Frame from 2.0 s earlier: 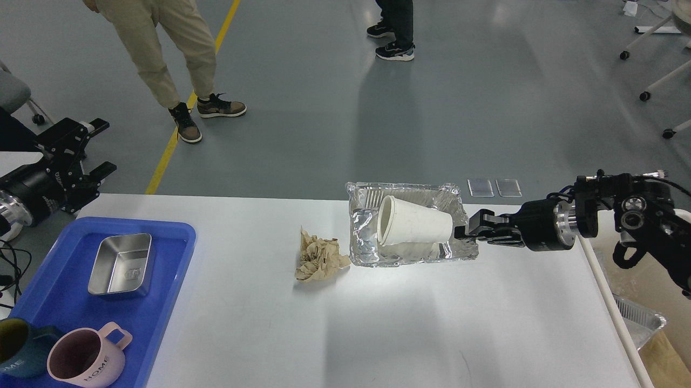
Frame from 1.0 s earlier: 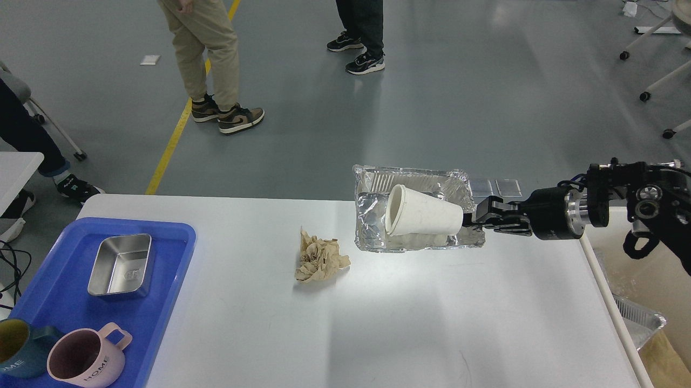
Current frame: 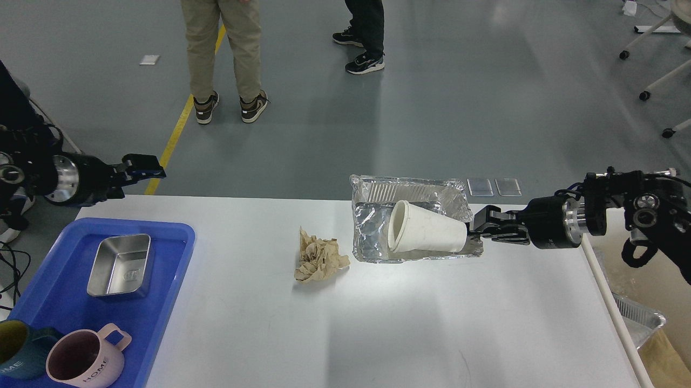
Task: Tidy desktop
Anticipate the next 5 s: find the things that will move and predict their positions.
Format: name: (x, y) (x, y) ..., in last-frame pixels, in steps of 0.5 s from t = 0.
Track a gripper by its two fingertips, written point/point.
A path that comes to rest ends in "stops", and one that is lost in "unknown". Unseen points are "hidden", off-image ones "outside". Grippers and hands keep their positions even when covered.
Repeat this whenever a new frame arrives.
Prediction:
aluminium foil tray: (415, 219) (417, 222) (420, 222) (422, 222) (424, 223) (425, 223) (431, 220) (432, 222) (425, 235) (397, 273) (371, 294)
white paper cup: (425, 228) (428, 234) (432, 234) (434, 235) (435, 235) (437, 236) (442, 235) (443, 238) (438, 250) (413, 286) (388, 300)
crumpled brown paper: (321, 258) (321, 258) (321, 258) (321, 258) (321, 258) (321, 258) (321, 259) (307, 260) (255, 221) (256, 147) (297, 128)
robot's left gripper: (198, 176)/(162, 195) (271, 228)/(233, 241) (301, 243)/(264, 257) (314, 232)/(278, 249) (317, 248)/(282, 264) (319, 253)/(285, 268) (319, 271)/(307, 275) (313, 275)/(313, 275) (219, 231)/(219, 231) (201, 117)/(201, 117) (309, 158)/(308, 158)
robot's right gripper: (455, 229)/(455, 229) (456, 231)/(456, 231) (461, 230)/(461, 230) (461, 228)/(461, 228) (465, 229)/(465, 229) (465, 232)/(465, 232) (472, 233)/(472, 233) (472, 233)/(472, 233) (470, 244)/(470, 244) (441, 289)/(441, 289) (415, 284)/(415, 284)

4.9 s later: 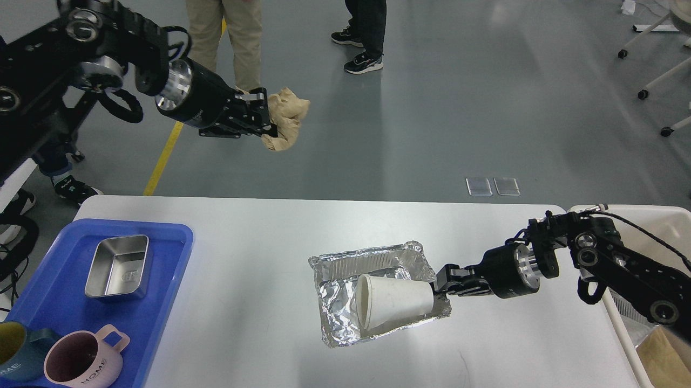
aluminium foil tray: (377, 293) (347, 297) (338, 285) (357, 277) (380, 263) (406, 248) (423, 234) (419, 233) (421, 231) (433, 219) (479, 179)
white paper cup: (393, 301) (363, 297) (351, 290) (369, 275) (392, 261) (417, 247) (434, 231) (432, 232) (435, 231) (448, 222) (496, 185)
crumpled brown paper: (283, 119) (362, 171) (383, 180) (397, 203) (406, 205) (410, 207) (396, 208) (391, 228) (392, 225) (404, 217) (449, 172)
robot's left gripper: (290, 144)/(289, 144) (350, 183)/(349, 183) (374, 193)/(373, 193) (384, 214)/(383, 213) (396, 219)/(394, 219) (393, 216)/(391, 216) (386, 213)/(377, 213) (395, 205)/(351, 205) (384, 184)/(338, 189) (364, 99)/(333, 137) outside/(308, 48)
robot's right gripper: (419, 286)/(419, 286) (391, 294)/(391, 294) (383, 295)/(383, 295) (397, 291)/(397, 291) (422, 279)/(422, 279) (445, 260)/(445, 260) (460, 250)/(460, 250) (456, 250)/(456, 250) (460, 250)/(460, 250) (464, 247)/(464, 247) (494, 211)/(494, 211)

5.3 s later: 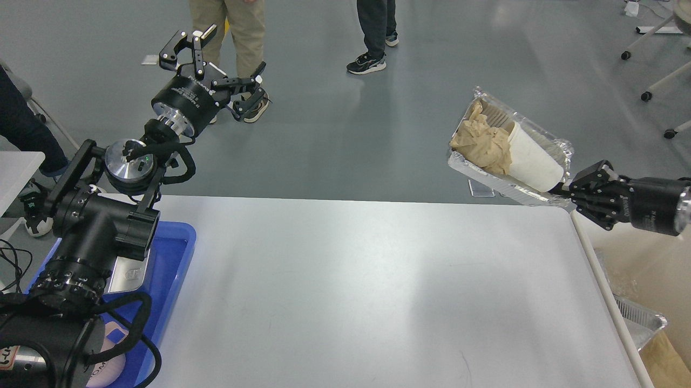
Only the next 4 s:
aluminium foil tray: (511, 151) (602, 154) (670, 202) (687, 236) (683, 255) (652, 304) (639, 317) (639, 316) hidden
white paper cup: (529, 160) (618, 167) hidden hidden hidden (631, 320) (627, 320) (626, 321) hidden
crumpled brown paper: (482, 141) (577, 133) (654, 179) (681, 217) (681, 238) hidden hidden hidden hidden
robot's left gripper: (220, 35)/(263, 67) (193, 102)/(236, 122) (170, 114)/(213, 134) (139, 114)/(184, 136) (137, 112)/(182, 134) (139, 115)/(183, 137) (138, 99)/(183, 123) (153, 84)/(198, 106) (199, 110)/(242, 124)
robot's right gripper: (548, 182)/(548, 182) (634, 194)/(634, 194) outside outside outside outside outside (618, 99)/(571, 128) (536, 117)/(489, 130)

